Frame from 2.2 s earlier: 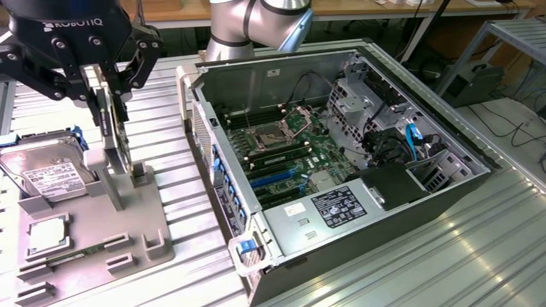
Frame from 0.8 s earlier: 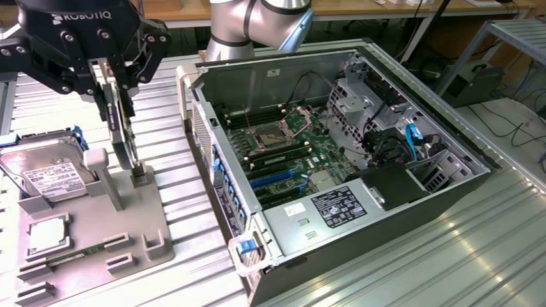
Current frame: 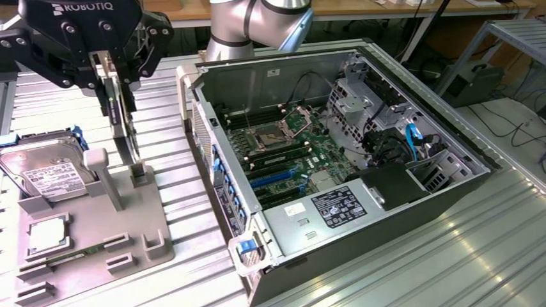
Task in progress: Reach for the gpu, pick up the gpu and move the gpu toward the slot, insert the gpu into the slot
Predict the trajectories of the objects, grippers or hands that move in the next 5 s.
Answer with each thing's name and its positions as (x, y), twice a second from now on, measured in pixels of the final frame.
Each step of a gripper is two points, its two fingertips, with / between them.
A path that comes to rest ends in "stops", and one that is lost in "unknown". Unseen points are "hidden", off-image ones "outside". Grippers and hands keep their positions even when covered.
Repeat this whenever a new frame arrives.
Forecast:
graphics card: (122, 112) (127, 111) (134, 109) (140, 108) (147, 107) (153, 106) (159, 105) (164, 104) (170, 103) (175, 102) (179, 102)
gripper: (128, 107)/(110, 110) (135, 106)/(118, 109) (140, 105)/(123, 108) (147, 104)/(130, 107) (154, 103)/(137, 106) (159, 102)/(143, 105) (164, 101)/(148, 104) (170, 100)/(153, 103) (174, 100)/(158, 102) (178, 99)/(163, 101) (184, 98)/(168, 101)

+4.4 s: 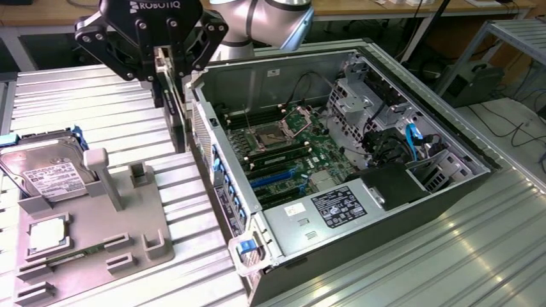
graphics card: (174, 102) (178, 102) (183, 101) (187, 101) (192, 100) (197, 99) (201, 99) (206, 98) (211, 97) (216, 97) (221, 96)
gripper: (177, 99)/(162, 102) (183, 98)/(167, 101) (187, 97)/(172, 100) (192, 97)/(177, 99) (196, 96)/(181, 99) (200, 95)/(185, 98) (204, 95)/(190, 97) (208, 94)/(194, 97) (213, 93)/(198, 96) (217, 93)/(202, 95) (222, 92)/(208, 94)

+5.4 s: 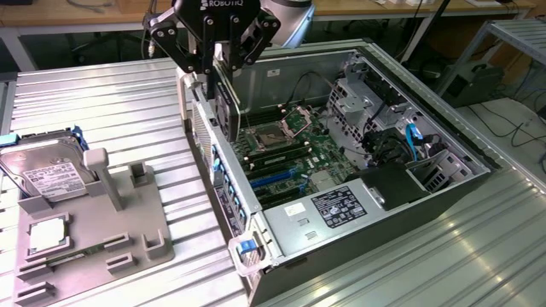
graphics card: (225, 96) (230, 95) (234, 94) (238, 94) (241, 93) (246, 92) (250, 92) (253, 91) (257, 91) (261, 90) (265, 90)
gripper: (225, 92)/(211, 94) (229, 91)/(215, 93) (233, 90)/(219, 93) (237, 90)/(223, 92) (240, 89)/(227, 92) (244, 89)/(231, 91) (247, 88)/(234, 90) (250, 88)/(238, 90) (254, 87)/(241, 89) (257, 87)/(245, 89) (263, 86)/(250, 88)

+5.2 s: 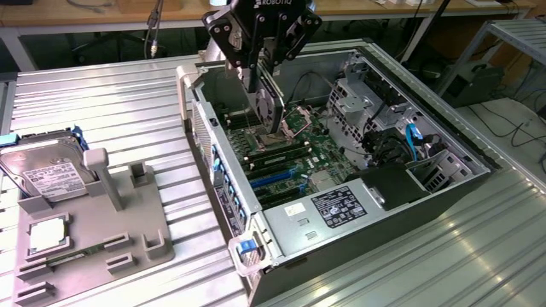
graphics card: (266, 90) (270, 89) (275, 89) (279, 88) (283, 87) (287, 86) (292, 86) (296, 85) (301, 85) (305, 84) (309, 84)
gripper: (264, 86)/(252, 88) (268, 85)/(255, 87) (271, 85)/(259, 87) (276, 84)/(264, 86) (280, 83)/(269, 85) (284, 83)/(273, 85) (289, 82)/(277, 84) (293, 81)/(281, 83) (297, 81)/(285, 83) (302, 80)/(291, 82) (307, 79)/(296, 81)

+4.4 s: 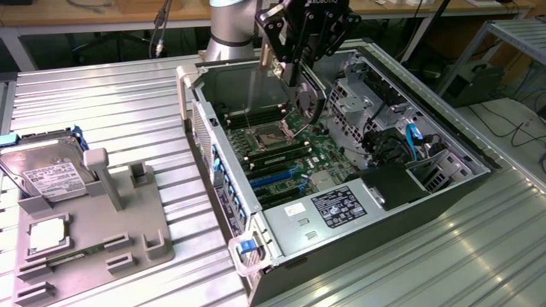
graphics card: (305, 84) (308, 84) (312, 83) (316, 82) (320, 82) (324, 81) (327, 81) (331, 80) (334, 79) (338, 79) (340, 78)
gripper: (301, 80)/(290, 82) (306, 79)/(295, 81) (310, 79)/(300, 80) (314, 78)/(303, 80) (317, 78)/(307, 80) (320, 77)/(310, 79) (325, 77)/(314, 78) (328, 76)/(318, 78) (332, 75)/(322, 77) (337, 75)/(327, 76) (340, 74)/(330, 76)

